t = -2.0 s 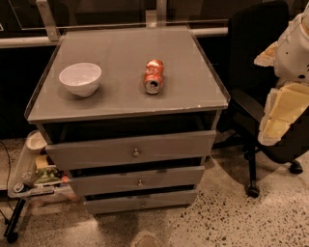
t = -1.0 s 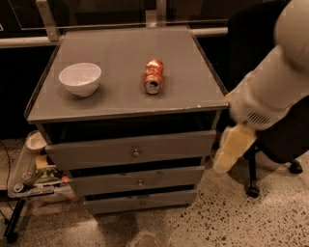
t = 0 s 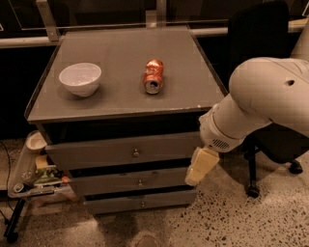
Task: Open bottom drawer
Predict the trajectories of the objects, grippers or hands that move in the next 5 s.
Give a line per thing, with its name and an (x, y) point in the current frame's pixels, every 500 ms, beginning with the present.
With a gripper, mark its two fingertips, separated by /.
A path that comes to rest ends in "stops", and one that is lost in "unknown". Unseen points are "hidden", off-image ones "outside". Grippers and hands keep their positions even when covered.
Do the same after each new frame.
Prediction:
robot gripper: (189, 183)/(199, 119) (179, 201)/(189, 140) (161, 222)/(175, 168) (159, 225)/(174, 171) (151, 229)/(168, 181) (146, 231)/(164, 189) (147, 230)/(165, 191) (149, 230)/(168, 194) (150, 228)/(169, 195) (151, 226)/(170, 195) (153, 223)/(172, 192)

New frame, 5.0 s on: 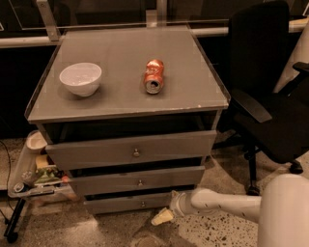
robot gripper: (153, 223)/(172, 192) (155, 219)/(175, 189) (156, 217)/(175, 188) (157, 215)/(176, 188) (157, 214)/(176, 189) (157, 214)/(176, 189) (157, 214)/(176, 190) (162, 206)/(171, 195) (165, 201)/(170, 197) stops

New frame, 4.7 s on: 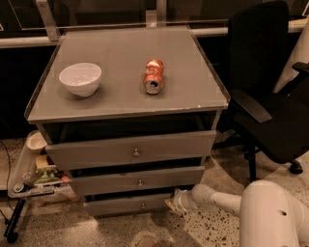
gray wooden drawer: (141, 202) (140, 203) (140, 204) (140, 206) (141, 210) (141, 211) stops
robot gripper: (165, 201)/(170, 197) (166, 201)/(171, 196) (167, 201)/(171, 195) (167, 200)/(170, 195) (165, 206)/(168, 202) (165, 208)/(168, 203) (168, 216)/(170, 212) (170, 226)/(172, 223) (172, 235)/(173, 232) (172, 235)/(174, 231) (169, 241)/(178, 226)

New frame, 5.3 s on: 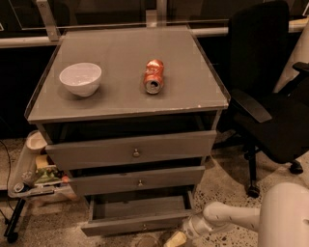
robot gripper: (165, 245)/(182, 222) (165, 245)/(184, 220) (165, 245)/(184, 218) (163, 245)/(181, 213) (161, 241)/(177, 208) (160, 238)/(175, 205) (159, 238)/(174, 206) (159, 237)/(173, 209) (161, 231)/(169, 216) (163, 233)/(167, 222) (163, 233)/(167, 222)

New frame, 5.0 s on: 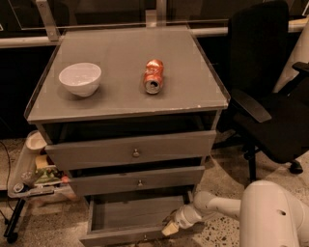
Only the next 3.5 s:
gray wooden drawer: (141, 219) (142, 221) (142, 223) (142, 226) (142, 227) (142, 230) (143, 233) (143, 234)
robot gripper: (163, 233)/(167, 222) (164, 236)/(168, 224) (165, 238)/(168, 227) (165, 241)/(168, 230) (165, 244)/(168, 233) (165, 245)/(169, 237) (166, 245)/(169, 241) (172, 245)/(173, 244)

